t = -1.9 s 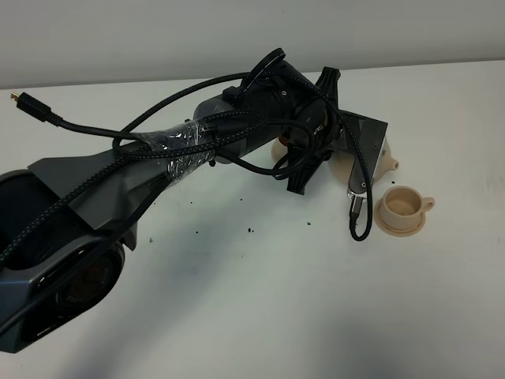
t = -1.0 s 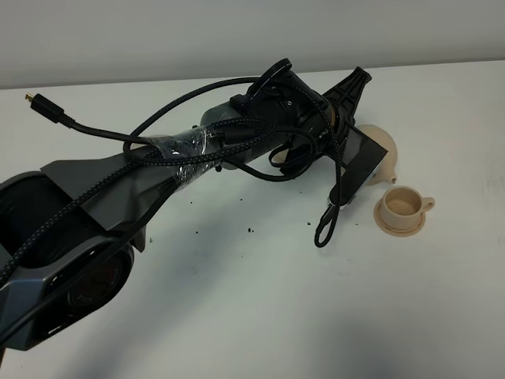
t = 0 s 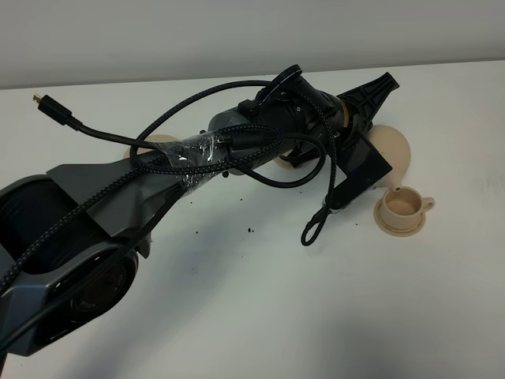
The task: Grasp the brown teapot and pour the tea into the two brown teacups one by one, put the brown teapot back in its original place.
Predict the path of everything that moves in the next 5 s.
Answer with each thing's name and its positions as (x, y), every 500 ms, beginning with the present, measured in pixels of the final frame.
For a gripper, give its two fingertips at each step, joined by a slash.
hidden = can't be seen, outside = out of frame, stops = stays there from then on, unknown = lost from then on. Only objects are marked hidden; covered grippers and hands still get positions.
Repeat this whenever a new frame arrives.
brown teapot: (380, 153) (386, 147) (394, 145) (397, 145) (397, 144) (398, 143) (399, 142) (399, 140) (404, 141) stops
black robot gripper: (361, 123)/(353, 128) (372, 115)/(364, 119) (383, 112)/(375, 116) (389, 112)/(380, 115) (394, 110)/(385, 112) (396, 109)/(388, 110) (398, 108)/(390, 109) (400, 106)/(392, 107) (406, 108)/(398, 109) stops

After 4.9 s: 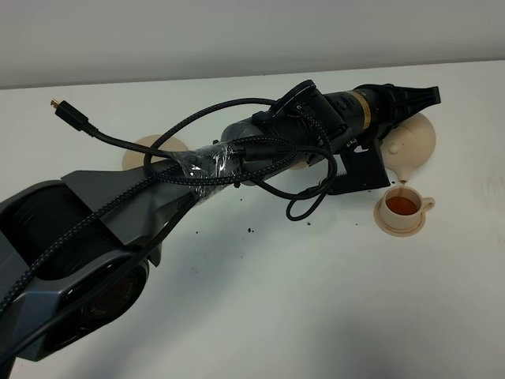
brown teapot: (406, 141) (406, 141) (410, 143) (412, 143) (411, 142) (413, 142) (415, 143) stops
black robot gripper: (409, 107)/(400, 107) (410, 107)/(401, 108) (415, 109)/(406, 109) (417, 109)/(409, 109) (418, 109)/(409, 109) (420, 109)/(411, 109) (422, 110)/(413, 110) (423, 110)/(415, 110) (424, 110)/(415, 110) (423, 110)/(414, 110) (416, 111)/(408, 113)

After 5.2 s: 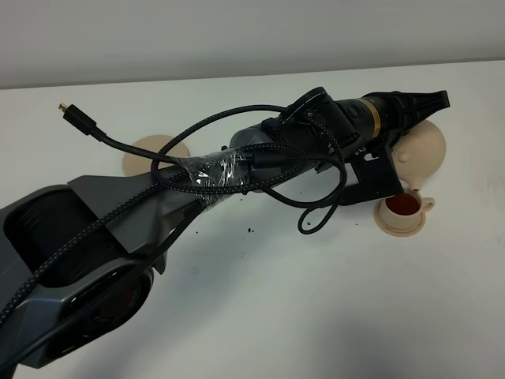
brown teapot: (415, 148) (398, 128) (344, 153) (334, 173) (268, 151) (201, 138) (166, 138) (157, 144) (154, 150) stops
black robot gripper: (413, 112)/(405, 114) (373, 102)/(366, 108) (309, 146)/(307, 154) (297, 171)/(298, 180) (234, 161)/(240, 167) (172, 156)/(180, 160) (138, 158)/(147, 162) (129, 165)/(138, 169) (126, 171)/(136, 175) stops

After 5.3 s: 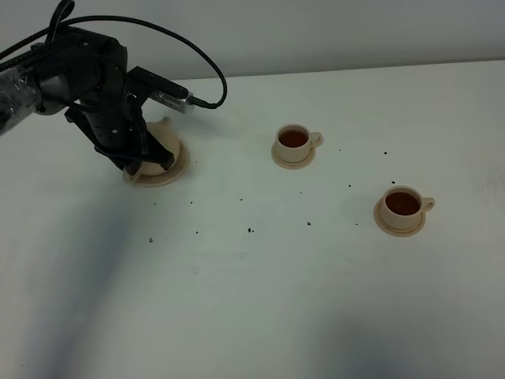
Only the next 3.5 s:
black robot gripper: (123, 170)/(133, 174) (116, 173)/(134, 182) (104, 175)/(130, 186) (53, 248)/(84, 258) (9, 321)/(43, 330) outside outside outside

